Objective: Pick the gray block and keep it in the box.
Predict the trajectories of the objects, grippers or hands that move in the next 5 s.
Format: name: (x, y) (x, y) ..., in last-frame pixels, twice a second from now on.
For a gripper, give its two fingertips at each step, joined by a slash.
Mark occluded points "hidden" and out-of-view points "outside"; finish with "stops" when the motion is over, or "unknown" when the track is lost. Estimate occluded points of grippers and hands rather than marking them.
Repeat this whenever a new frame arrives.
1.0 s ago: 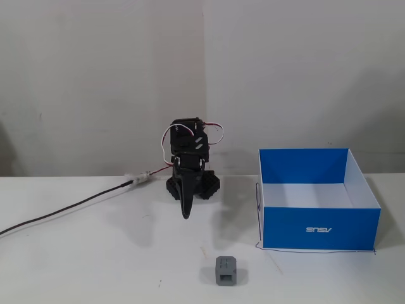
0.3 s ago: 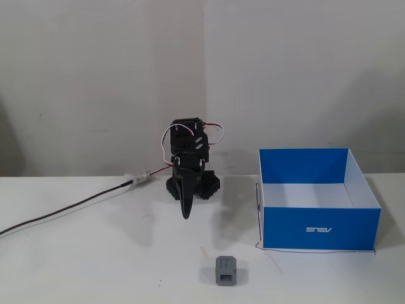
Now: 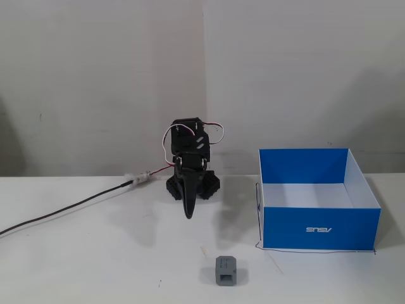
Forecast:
gray block: (226, 271) (226, 271) (226, 271) (226, 271) (226, 271) (226, 271) (226, 263) (242, 203) (277, 149) hidden hidden
gripper: (191, 217)/(191, 217) (197, 187)/(197, 187) (210, 212)/(210, 212) (217, 232)/(222, 239) (222, 248)/(230, 265) (220, 266)/(222, 288) (228, 272)/(229, 282) (233, 212)/(236, 215) (290, 146)/(299, 140) (295, 151)/(320, 138) (259, 165)/(259, 165)

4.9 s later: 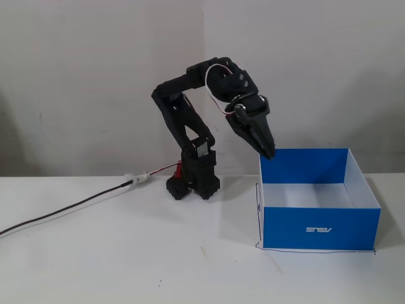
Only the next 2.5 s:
gripper: (274, 159)/(274, 159) (202, 197)/(202, 197) (186, 225)/(186, 225) (179, 218)/(179, 218) (183, 217)/(183, 217) (183, 217)/(183, 217)

